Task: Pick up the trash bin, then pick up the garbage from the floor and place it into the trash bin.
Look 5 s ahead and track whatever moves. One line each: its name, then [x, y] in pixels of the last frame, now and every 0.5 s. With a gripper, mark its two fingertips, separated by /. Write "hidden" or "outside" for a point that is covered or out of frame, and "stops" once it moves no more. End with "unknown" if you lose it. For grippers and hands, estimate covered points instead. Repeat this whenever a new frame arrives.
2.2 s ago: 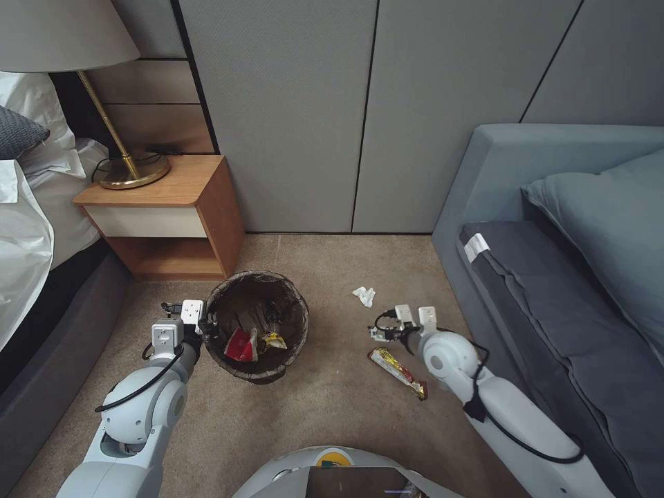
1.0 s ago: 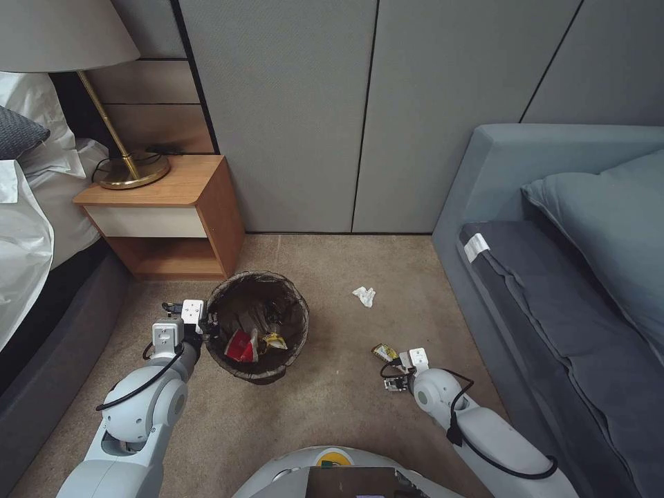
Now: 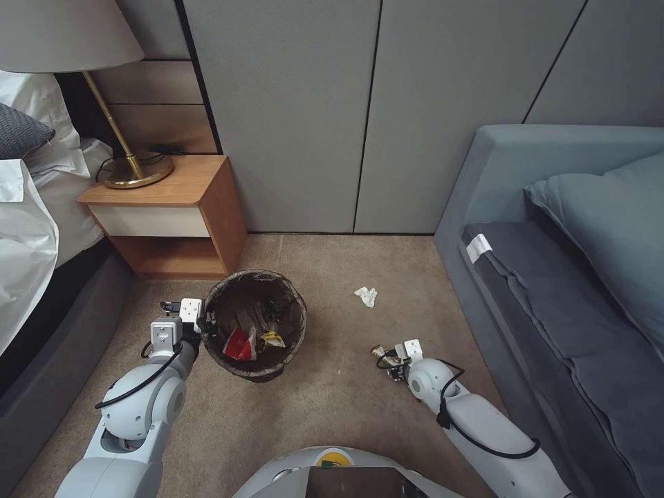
dark lined trash bin: [254, 326] [254, 325] [253, 324] [253, 327] [254, 329] [254, 319] [256, 316] [256, 315] [255, 313] [255, 310] [257, 307]
long gold and white wrapper: [398, 370] [407, 365] [403, 332] [363, 275] [292, 227] [239, 268] [242, 286] [255, 294] [255, 302] stops
robot's left gripper: [214, 301]/[214, 301] [214, 301]/[215, 301] [211, 300]/[211, 300] [212, 303]/[212, 303] [214, 304]/[214, 304] [212, 291]/[212, 291] [214, 287]/[214, 287] [214, 287]/[214, 287] [213, 286]/[213, 286] [213, 284]/[213, 284] [212, 278]/[212, 279]
robot's right gripper: [409, 370]/[394, 373] [408, 368]/[408, 368] [407, 335]/[407, 335] [367, 263]/[367, 263] [283, 228]/[283, 228] [234, 266]/[233, 267] [235, 285]/[235, 285] [255, 290]/[255, 290] [251, 287]/[232, 298] [265, 261]/[226, 281] [361, 203]/[324, 212]

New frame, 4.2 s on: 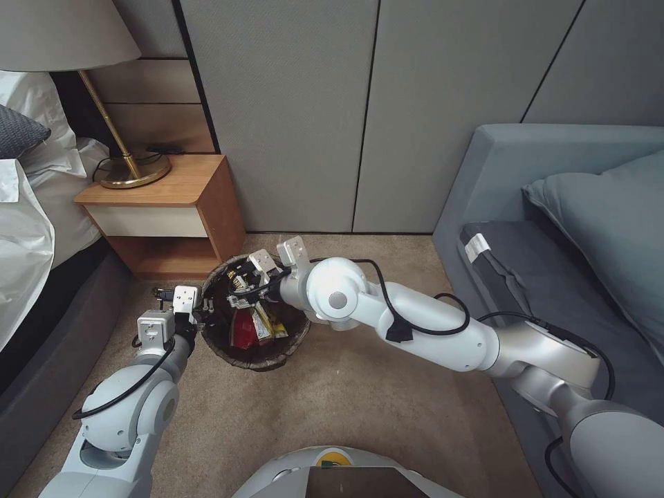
robot's right gripper: [251, 280]/[223, 296] [297, 231]/[259, 247] [414, 192]/[375, 196] [452, 259]/[412, 257] [437, 267]/[398, 266] [412, 253]/[379, 254] [398, 266]/[367, 268] [392, 273]/[363, 276] [380, 281]/[353, 283] [380, 293]/[354, 294] [386, 295]/[360, 296]

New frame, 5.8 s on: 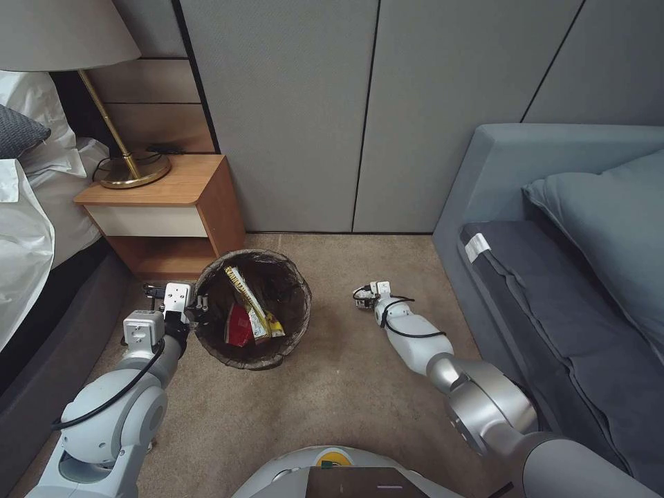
crumpled white tissue: [364, 296] [364, 296] [364, 296] [367, 292] [370, 287] [391, 259] [373, 208] [288, 183] [240, 246] [238, 285] [237, 289]
robot's right gripper: [383, 294]/[358, 296] [382, 293]/[357, 296] [376, 294]/[360, 296] [369, 295]/[368, 295] [374, 292]/[374, 292] [392, 263]/[392, 263] [379, 212]/[379, 212] [299, 193]/[299, 193] [250, 258]/[250, 258] [246, 292]/[246, 292] [241, 292]/[233, 297]

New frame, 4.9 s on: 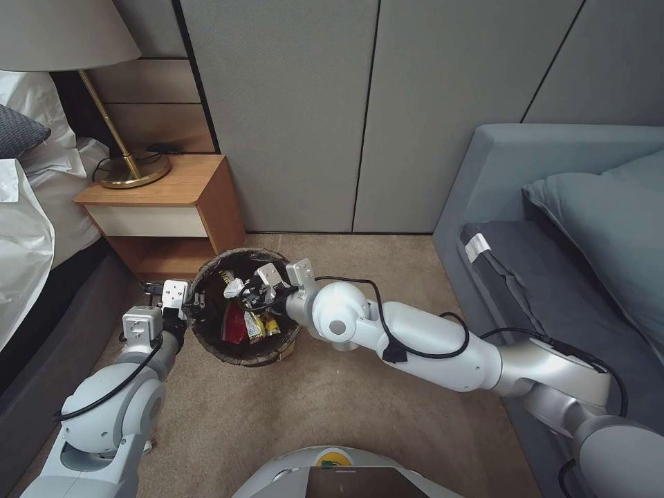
crumpled white tissue: [234, 288] [246, 291] [257, 294] [267, 296] stops
brown paper bag: [283, 336] [283, 336] [283, 336] [283, 336] [283, 336] [283, 336] [296, 333] [320, 329] [361, 332] [398, 341] [403, 343]
robot's right gripper: [242, 294]/[238, 296] [248, 275]/[222, 288] [288, 213]/[249, 226] [408, 155]/[366, 158] [526, 227]/[473, 224] [554, 245]/[495, 240] [541, 247]/[484, 242] [527, 247]/[473, 243] [527, 247]/[473, 243] [522, 249]/[469, 245] [481, 250]/[436, 244]

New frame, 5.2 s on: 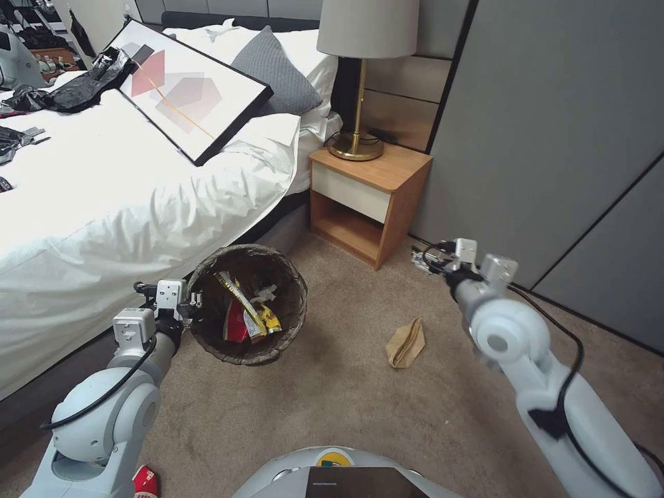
brown paper bag: [406, 343] [406, 343] [406, 343] [406, 343] [406, 343] [406, 343] [406, 343] [403, 343] [411, 338] [430, 300] [374, 259]
robot's right gripper: [452, 253]/[414, 246] [396, 290]/[365, 279] [404, 315]/[374, 304] [418, 302]/[386, 292] [426, 319]/[395, 308] [424, 324]/[394, 314] [422, 342]/[396, 333] [413, 341]/[403, 338] [415, 328]/[415, 328] [443, 291]/[443, 290] [381, 237]/[381, 237]

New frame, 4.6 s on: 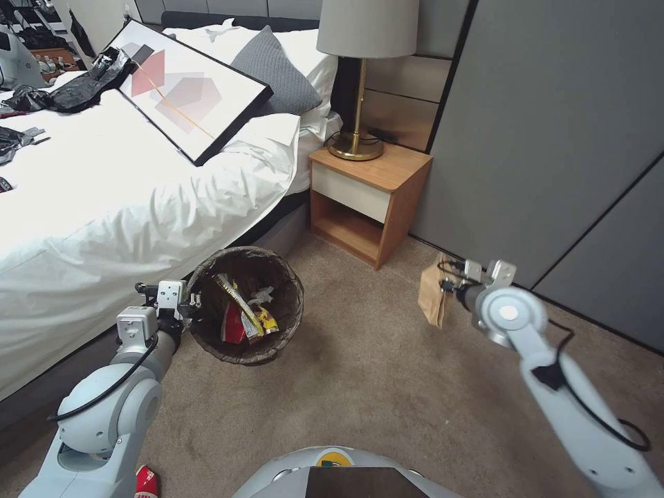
brown paper bag: [435, 290] [358, 251] [293, 253] [243, 278] [238, 277] [240, 285] [244, 296] [247, 296] stops
robot's right gripper: [441, 277]/[441, 277] [368, 229]/[368, 229] [273, 231]/[272, 231] [238, 266]/[238, 266] [242, 274]/[237, 276] [254, 267]/[229, 276] [300, 205]/[260, 215] [425, 170]/[382, 174] [493, 240]/[446, 240] [487, 254]/[441, 252] [486, 252]/[441, 251]

